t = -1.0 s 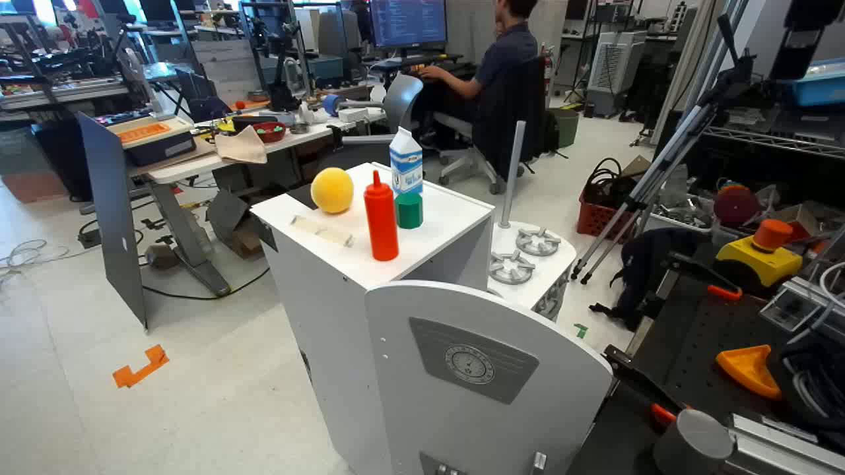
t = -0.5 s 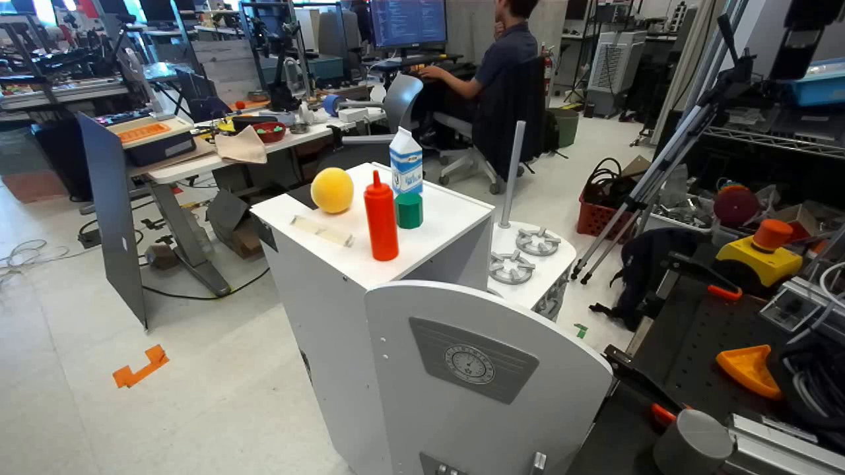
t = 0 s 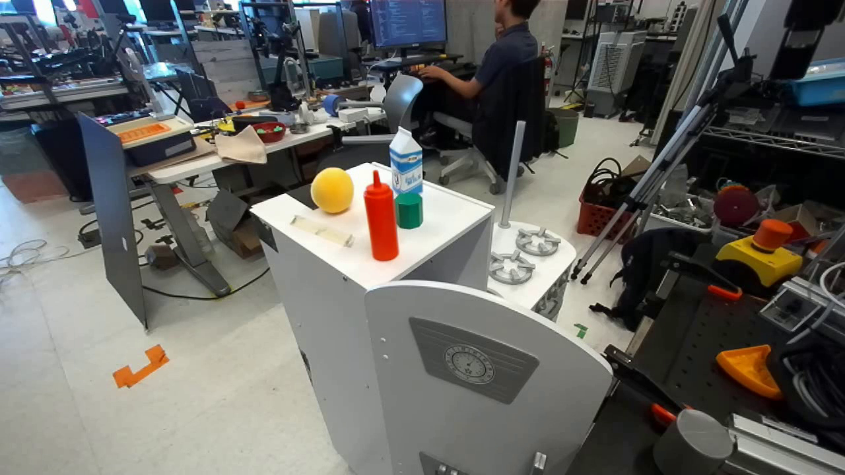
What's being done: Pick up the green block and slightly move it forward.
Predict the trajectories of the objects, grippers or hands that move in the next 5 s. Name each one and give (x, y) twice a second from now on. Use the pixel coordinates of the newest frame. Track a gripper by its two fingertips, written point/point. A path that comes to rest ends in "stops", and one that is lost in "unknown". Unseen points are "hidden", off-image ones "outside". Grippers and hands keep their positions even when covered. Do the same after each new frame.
green block: (409, 210) (409, 210) (409, 210) (409, 210) (409, 210) (409, 210) (409, 210) (409, 210) (409, 210) (409, 206) (407, 189)
gripper: (799, 47)/(790, 75) (799, 47)/(790, 75) (799, 47)/(790, 75) (798, 47)/(788, 75) (709, 43)/(691, 53) (580, 61)/(550, 54) (498, 107)/(457, 104) (455, 163)/(410, 165) (436, 199)/(387, 207) (424, 212)/(383, 219) (413, 210)/(390, 213)

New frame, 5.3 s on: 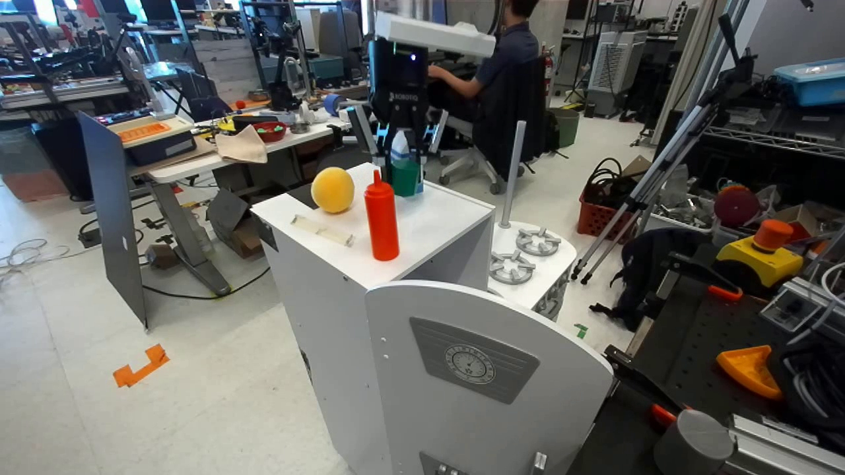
green block: (405, 177) (416, 76) (419, 37) (410, 84) (405, 116) (403, 127) (401, 137) (399, 148) (397, 159) (395, 168) (395, 170)
gripper: (414, 180)/(390, 182) (419, 64)/(390, 57) (434, 39)/(407, 30) (417, 105)/(393, 100) (420, 132)/(397, 129) (423, 153)/(401, 151) (417, 155)/(394, 153) (411, 164)/(389, 162) (408, 173)/(386, 171) (414, 168)/(373, 163) (401, 141)/(353, 130)

